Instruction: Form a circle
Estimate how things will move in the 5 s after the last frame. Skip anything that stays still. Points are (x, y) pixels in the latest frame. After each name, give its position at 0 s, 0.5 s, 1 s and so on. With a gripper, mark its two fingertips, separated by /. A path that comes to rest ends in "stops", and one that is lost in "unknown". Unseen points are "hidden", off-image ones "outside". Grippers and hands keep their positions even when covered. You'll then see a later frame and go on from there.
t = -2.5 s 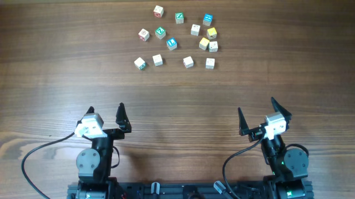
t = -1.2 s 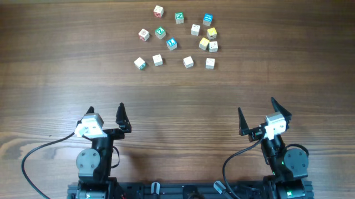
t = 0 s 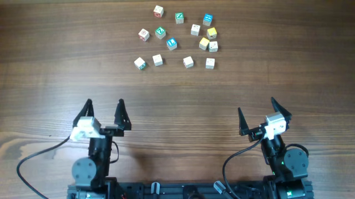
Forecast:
robot's left gripper: (91, 99)/(121, 99) (43, 121)/(98, 139) outside/(37, 45) outside (90, 5)/(124, 16) (139, 63)/(159, 74) (150, 77)/(151, 78) (163, 39)/(163, 39) (157, 11)/(157, 11) outside (151, 2)/(168, 5)

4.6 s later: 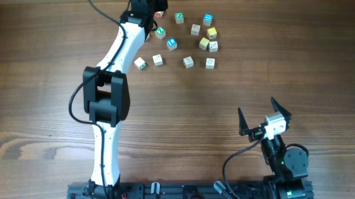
white block with red letter: (159, 11) (159, 11) (159, 11) hidden hidden hidden hidden (158, 14) hidden hidden (148, 32)
robot's left gripper: outside (149, 2)/(165, 4) (151, 5)/(164, 8) (156, 6)/(162, 7) (151, 8)/(162, 9) (151, 9)/(173, 14) (148, 14)/(168, 17) (154, 12)/(163, 14) (152, 17)/(158, 17) (147, 11)/(158, 13) (142, 26)/(155, 25)

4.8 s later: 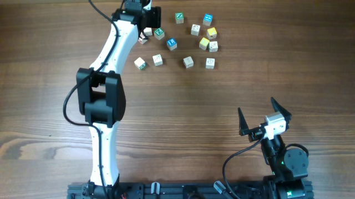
robot's left gripper: (142, 15)/(158, 16) (144, 26)/(152, 25) (143, 27)/(152, 25) (141, 28)/(155, 25) (132, 24)/(149, 20) (134, 36)/(147, 31) (137, 38)/(146, 35) (138, 37)/(145, 34) (134, 30)/(139, 28) (112, 53)/(119, 51) (151, 90)/(157, 88)

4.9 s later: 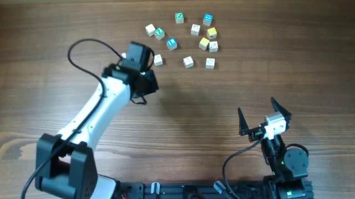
robot's left gripper: (146, 88)/(152, 86) (155, 93)/(160, 91) (157, 93)/(162, 91) (156, 93)/(164, 90) (156, 93)/(165, 89) (151, 96)/(167, 88) (127, 47)/(144, 38) (128, 12)/(141, 6) (141, 26)/(151, 22) (146, 30)/(156, 26) (145, 29)/(157, 24)

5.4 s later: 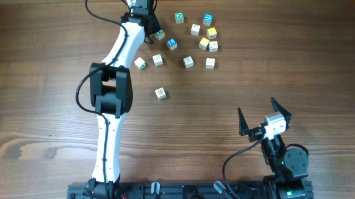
white block with red letter: hidden hidden hidden (181, 92) (177, 95) (173, 95) (174, 95) (175, 95) (174, 95) stops
robot's left gripper: (145, 29)/(153, 26) (143, 28)/(149, 25) (152, 41)/(160, 40) (179, 85)/(187, 87) (177, 88)/(184, 91) (170, 88)/(180, 91) (173, 91)/(182, 94) (175, 88)/(182, 90) (172, 87)/(182, 92) (172, 89)/(178, 92) (170, 89)/(177, 93)

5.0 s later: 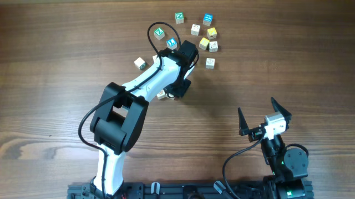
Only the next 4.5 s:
robot's left gripper: (170, 89)/(177, 93) (170, 84)/(181, 91) (167, 65)/(180, 70) (92, 55)/(113, 43) (81, 62)/(102, 46) stops
robot's right gripper: (240, 108)/(270, 98) (240, 108)/(270, 98) (240, 108)/(270, 98) (240, 108)/(270, 98) (240, 108)/(270, 98) (239, 109)/(270, 96) (246, 38)/(283, 23) outside (212, 26)/(235, 25) (214, 55)/(227, 56)

